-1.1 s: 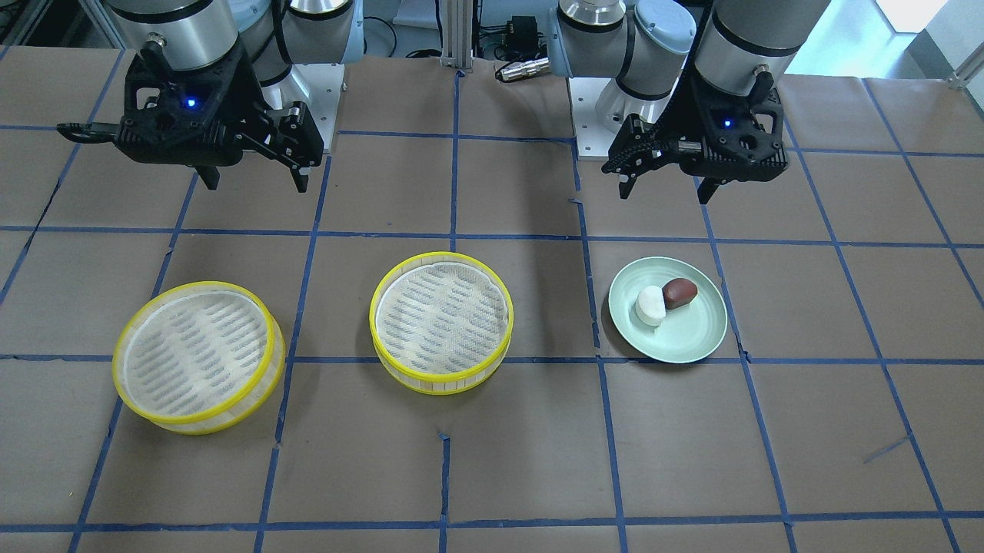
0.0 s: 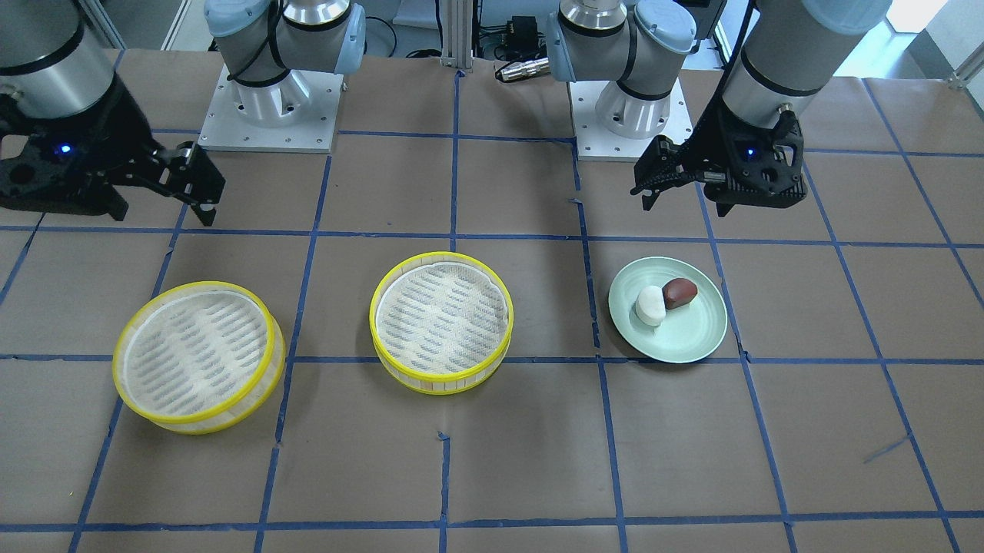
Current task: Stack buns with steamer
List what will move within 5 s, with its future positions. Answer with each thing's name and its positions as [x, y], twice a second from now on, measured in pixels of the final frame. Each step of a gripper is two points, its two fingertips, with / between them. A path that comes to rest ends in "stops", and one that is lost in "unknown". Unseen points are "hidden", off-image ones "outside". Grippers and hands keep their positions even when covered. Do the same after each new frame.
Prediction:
yellow steamer basket: [200, 356] [200, 356] [200, 356] [194, 351] [185, 344] [180, 334] [180, 320] [180, 307] [245, 306] [326, 306] [407, 307]
white bun: [650, 306] [650, 306] [650, 306] [650, 306] [650, 306] [625, 307] [565, 310] [505, 312] [487, 313] hidden hidden
robot's left gripper: [718, 223]/[652, 216] [694, 265]/[638, 258] [673, 283]/[626, 276] [664, 293]/[622, 287] [654, 296]/[641, 295] [649, 297]/[647, 297] [528, 286]/[526, 286] [470, 285]/[455, 286] [505, 294]/[449, 293] [640, 317]/[583, 308] [701, 305]/[648, 295]
robot's right gripper: [174, 244]/[97, 241] [143, 336]/[84, 336] [149, 364]/[104, 364] [130, 366]/[123, 366] [122, 360]/[116, 360] [95, 310]/[88, 310] [97, 299]/[91, 299] [103, 299]/[97, 299] [177, 308]/[170, 308] [295, 311]/[289, 311] [346, 305]/[340, 305]

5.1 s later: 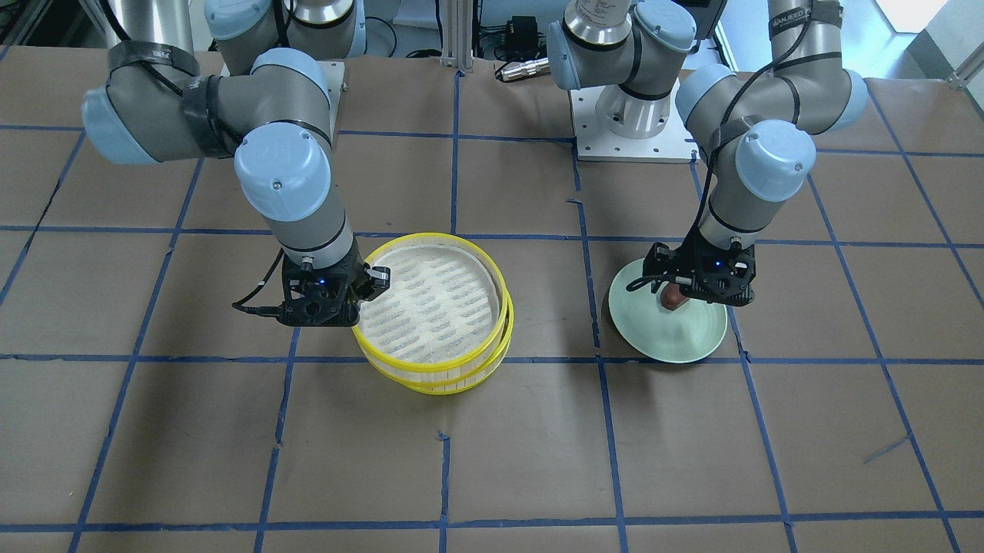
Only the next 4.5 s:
brown bun: [678, 292] hidden hidden hidden [613, 275] [577, 286] [526, 303] [475, 319] [467, 322] [467, 322]
robot's left gripper: [704, 301]/[652, 292] [697, 297]/[650, 288] [683, 300]/[656, 295] [686, 298]/[681, 298] [650, 281]/[646, 281] [501, 270]/[497, 270] [455, 297]/[428, 297] [479, 300]/[424, 299] [611, 292]/[548, 287] [733, 206]/[662, 205]
robot's right gripper: [356, 303]/[350, 303] [369, 304]/[363, 304] [373, 302]/[366, 302] [375, 299]/[331, 300] [329, 217]/[256, 214] [308, 172]/[232, 166] stops

